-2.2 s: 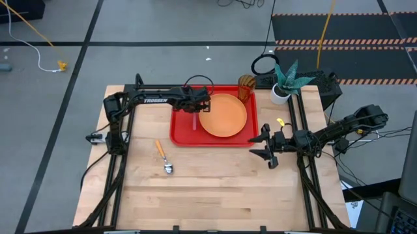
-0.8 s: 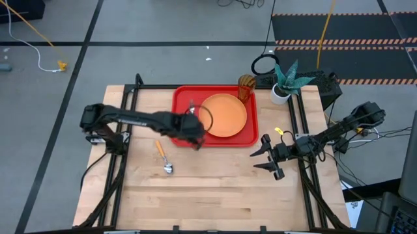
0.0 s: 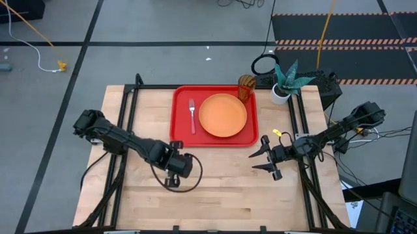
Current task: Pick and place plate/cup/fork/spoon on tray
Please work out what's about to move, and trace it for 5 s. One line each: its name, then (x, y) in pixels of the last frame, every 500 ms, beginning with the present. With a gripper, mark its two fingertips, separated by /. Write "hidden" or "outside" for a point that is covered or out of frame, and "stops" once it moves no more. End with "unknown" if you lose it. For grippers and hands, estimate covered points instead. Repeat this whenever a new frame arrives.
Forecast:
robot's left gripper: (182, 165)/(182, 167) (173, 167)/(172, 171) (166, 170)/(164, 173) (165, 168)/(163, 171) (167, 162)/(162, 168) (167, 157)/(164, 160) (166, 159)/(164, 160) (170, 161)/(169, 162) (182, 162)/(181, 163) (190, 145)/(190, 146) (190, 134)/(191, 135)
robot's right gripper: (252, 166)/(249, 157) (252, 166)/(249, 157) (252, 166)/(249, 157) (251, 166)/(249, 158) (251, 165)/(249, 156) (251, 165)/(249, 156) (251, 165)/(249, 156) (251, 165)/(249, 156) (251, 165)/(249, 156) (251, 164)/(249, 155) (248, 152)/(248, 143)

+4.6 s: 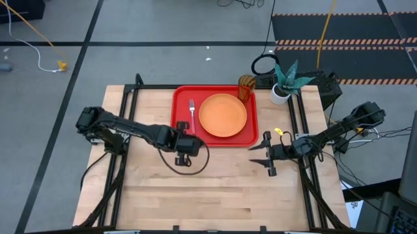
robot's left gripper: (190, 142)/(190, 144) (190, 130)/(190, 132) (186, 115)/(187, 116) (182, 110)/(183, 110) (187, 109)/(188, 109) (186, 112)/(187, 112) (184, 111)/(185, 111) stops
robot's right gripper: (250, 160)/(248, 151) (248, 151)/(248, 141) (246, 144)/(247, 135) (246, 145)/(247, 136) (246, 145)/(247, 137) (246, 147)/(247, 138) stops

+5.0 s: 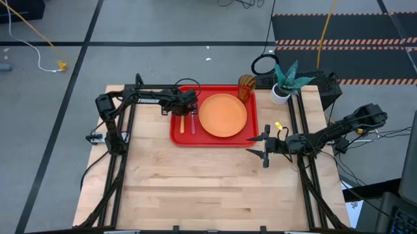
robot's left gripper: (181, 112)/(184, 112) (181, 110)/(184, 110) (186, 107)/(189, 108) (188, 112)/(191, 114) (195, 120)/(197, 124) (186, 129)/(187, 132) (176, 133)/(177, 136) (172, 134)/(173, 138) (168, 136)/(168, 140) (165, 138)/(165, 141) (162, 137)/(162, 137)
robot's right gripper: (246, 149)/(246, 140) (246, 149)/(246, 140) (246, 148)/(246, 140) (246, 149)/(246, 140) (247, 151)/(247, 147) (249, 150)/(249, 150) (250, 144)/(250, 144) (249, 145)/(249, 145) (253, 144)/(253, 144) (257, 144)/(257, 144) (260, 144)/(260, 144)

